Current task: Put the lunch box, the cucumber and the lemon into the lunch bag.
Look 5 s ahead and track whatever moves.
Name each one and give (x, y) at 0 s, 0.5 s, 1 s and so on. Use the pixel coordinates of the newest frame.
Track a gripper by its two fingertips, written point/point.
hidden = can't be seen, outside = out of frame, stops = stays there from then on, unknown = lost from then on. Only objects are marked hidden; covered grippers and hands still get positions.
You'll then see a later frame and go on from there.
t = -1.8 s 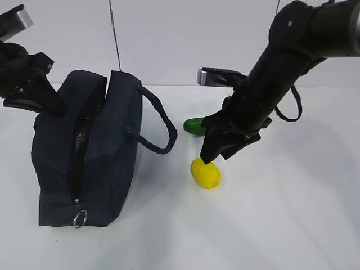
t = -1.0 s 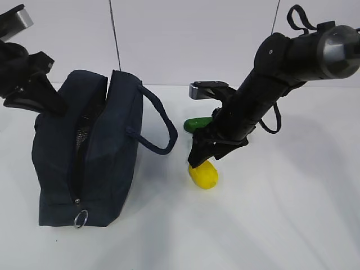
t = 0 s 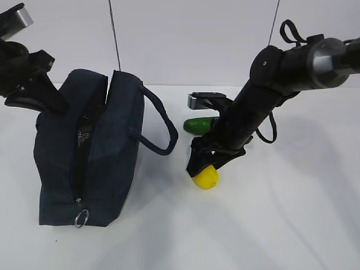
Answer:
yellow lemon: (204, 174) (201, 175) (200, 176) (208, 168) (204, 135) (174, 95) (124, 74) (99, 78) (101, 104) (98, 121) (95, 138)
robot's left gripper: (72, 110)/(72, 110) (72, 110)/(72, 110) (72, 110)/(73, 110) (72, 110)/(73, 110) (73, 101)/(73, 101) (73, 97)/(73, 97) (73, 97)/(73, 97) (75, 98)/(75, 97) stops
robot's right gripper: (190, 175)/(210, 169) (192, 176)/(208, 171) (194, 177)/(206, 173) (200, 167)/(213, 164) (197, 134)/(211, 132) (174, 94)/(189, 95) (119, 67)/(135, 76) (95, 66)/(111, 71) (98, 100)/(112, 103) (96, 108)/(112, 107) (92, 95)/(109, 93)

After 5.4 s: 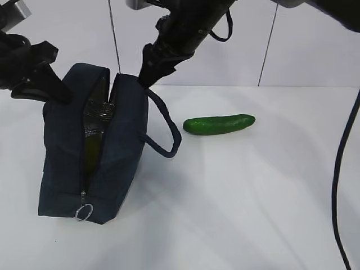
green cucumber: (219, 125) (219, 125) (219, 125) (220, 125) (222, 126) (222, 127) (221, 128) (221, 126) (226, 100) (204, 28) (166, 41)
robot's right gripper: (141, 86)/(154, 75) (196, 85)/(205, 67) (219, 91)/(224, 74) (220, 118)/(220, 101) (220, 131)/(219, 115) (219, 136)/(218, 120) (217, 137)/(216, 123) (216, 135)/(216, 124) (215, 107)/(223, 98) (191, 23)/(208, 26) (145, 18)/(165, 29)

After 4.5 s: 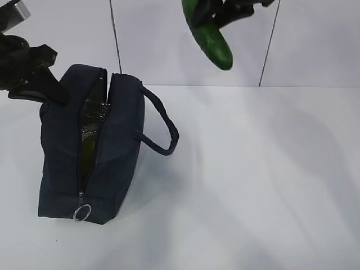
yellow lemon: (89, 154) (89, 154) (89, 154) (91, 154) (93, 154) (95, 153) (96, 152) hidden hidden hidden hidden
green cucumber: (206, 27) (168, 40) (138, 53) (119, 65) (108, 85) (109, 107) (105, 111) (102, 119) (98, 120) (101, 134) (100, 139)
robot's left gripper: (73, 100)/(73, 100) (73, 100)/(73, 100) (73, 99)/(73, 99) (73, 97)/(73, 96) (74, 96)/(75, 95) (75, 94)/(76, 94) stops
robot's right gripper: (193, 27)/(210, 30) (147, 17)/(166, 28) (112, 38)/(132, 53) (105, 54)/(124, 69) (97, 72)/(114, 88) (100, 98)/(115, 111) (94, 98)/(109, 111) (88, 108)/(103, 117) (81, 108)/(100, 117) (91, 105)/(109, 104) (115, 91)/(133, 88)

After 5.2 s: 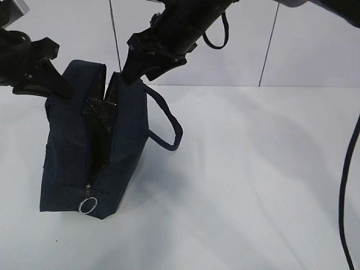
navy lunch bag: (94, 140) (93, 140) (93, 140) (97, 138) (101, 136) (110, 134) (140, 127) (161, 138) (163, 148) (158, 146) (156, 146)
green cucumber: (100, 141) (100, 141) (100, 141) (103, 141) (106, 141) (109, 141) hidden hidden hidden hidden hidden
robot's left gripper: (76, 94)/(77, 94) (76, 94)/(77, 94) (76, 94)/(77, 94) (76, 94)/(76, 94) (76, 94)/(76, 94) (89, 93)/(89, 93) (126, 98)/(126, 98) (138, 104)/(139, 104) (142, 114)/(142, 114) (135, 104)/(135, 104) (132, 115)/(144, 115)
robot's right gripper: (124, 84)/(143, 80) (139, 90)/(158, 90) (130, 104)/(149, 107) (121, 113)/(140, 117) (138, 117)/(138, 117) (145, 101)/(146, 101) (170, 86)/(171, 86) (186, 101)/(187, 101) (179, 123)/(179, 123) (177, 113)/(178, 112) (163, 115)/(178, 109)

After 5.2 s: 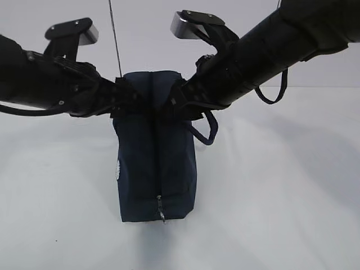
robot's left gripper: (125, 107)/(149, 107) (96, 85)/(122, 90) (54, 106)/(83, 111) (87, 126)/(113, 139) (100, 145)/(124, 160) (116, 159)/(140, 174) (127, 160)/(129, 161) (126, 162)/(130, 164) (121, 167)/(139, 176) (129, 170)/(132, 171) (131, 167)/(133, 167)
robot's right gripper: (159, 123)/(178, 115) (161, 97)/(182, 88) (168, 123)/(187, 115) (175, 177)/(193, 167) (187, 217)/(204, 205) (196, 238)/(208, 221) (191, 252)/(203, 234) (189, 250)/(201, 232) stops

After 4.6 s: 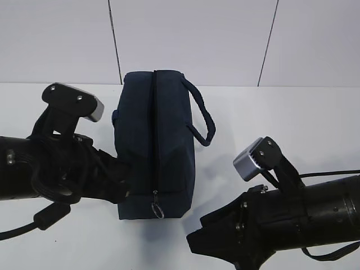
navy lunch bag: (155, 146) (156, 145) (167, 144) (167, 144) (167, 143) (165, 143) (164, 142) stops
robot's left gripper: (129, 169)/(132, 171) (132, 170)/(133, 170) (145, 163)/(145, 163) (146, 163)/(146, 163) (146, 163)/(146, 163) (146, 166)/(146, 166) stops
robot's right gripper: (188, 249)/(199, 231) (187, 249)/(198, 231) (185, 245)/(194, 223) (176, 242)/(186, 224) (169, 217)/(179, 202) (165, 214)/(175, 200) (163, 205)/(170, 197) (164, 203)/(169, 197) (165, 202)/(168, 199) (166, 204)/(169, 201) (163, 212)/(166, 209)

